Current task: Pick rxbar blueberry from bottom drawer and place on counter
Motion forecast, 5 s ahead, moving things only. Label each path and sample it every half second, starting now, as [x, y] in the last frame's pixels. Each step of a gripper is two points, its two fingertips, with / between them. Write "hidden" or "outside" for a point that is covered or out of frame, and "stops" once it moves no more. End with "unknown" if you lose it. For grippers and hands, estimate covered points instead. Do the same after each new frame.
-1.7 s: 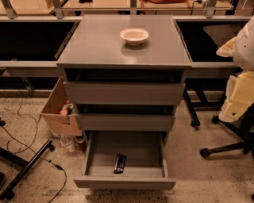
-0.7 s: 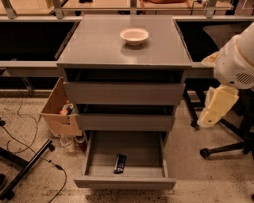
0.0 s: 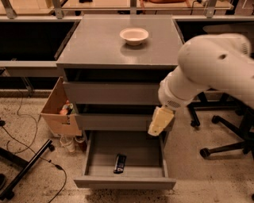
robot gripper: [152, 134]/[162, 84] [124, 141]/[136, 99] [105, 146]/[119, 110] [91, 150]/[107, 118] [89, 154]/[109, 125] [95, 159]/[118, 133] [102, 165]/[130, 147] [102, 163]/[133, 150] [102, 162]/[133, 151] [103, 159]/[134, 153] [106, 157]/[134, 158]

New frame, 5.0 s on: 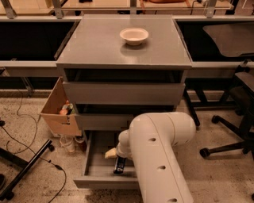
robot gripper: [106, 157]/[134, 158] [106, 156]/[134, 158] [106, 157]/[134, 159] [105, 157]/[133, 161] [104, 159]/[131, 162] [102, 160]/[129, 164] [103, 160]/[129, 164] [104, 161]/[130, 165] [106, 161]/[129, 164] [109, 161]/[125, 164] [112, 162]/[122, 164]

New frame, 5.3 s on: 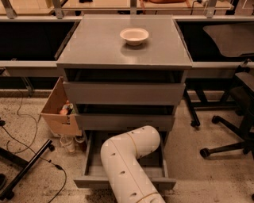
robot gripper: [113, 162]/[121, 164] [113, 162]/[121, 164] [112, 161]/[120, 163] [112, 160]/[121, 162] [113, 159]/[122, 162] [113, 159]/[123, 161] [113, 158]/[122, 161] [113, 158]/[122, 160] [113, 158]/[123, 161] [114, 158]/[125, 162] [114, 157]/[129, 163]

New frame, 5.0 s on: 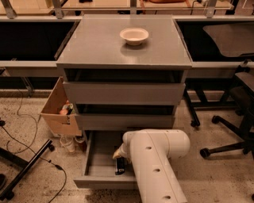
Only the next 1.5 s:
robot gripper: [114, 157]/[129, 163] [109, 154]/[136, 162] [111, 154]/[140, 162] [116, 152]/[145, 158]

